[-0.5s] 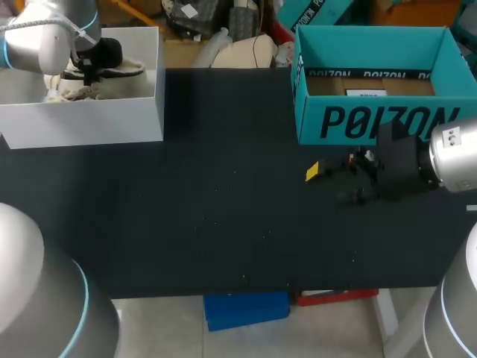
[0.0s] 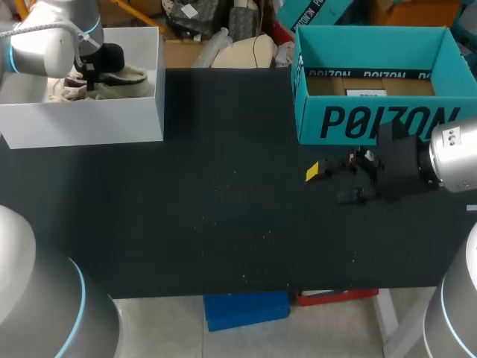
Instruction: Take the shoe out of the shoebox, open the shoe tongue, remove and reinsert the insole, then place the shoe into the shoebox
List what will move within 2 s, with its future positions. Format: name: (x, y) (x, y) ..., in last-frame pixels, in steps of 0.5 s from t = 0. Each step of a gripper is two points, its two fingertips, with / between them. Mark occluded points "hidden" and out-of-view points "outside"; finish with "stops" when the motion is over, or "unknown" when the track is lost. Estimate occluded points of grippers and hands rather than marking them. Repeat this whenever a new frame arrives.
robot's left gripper: (100, 86)/(100, 90) (98, 60)/(96, 83) (92, 48)/(97, 69) (84, 39)/(105, 52) (91, 78)/(119, 90)

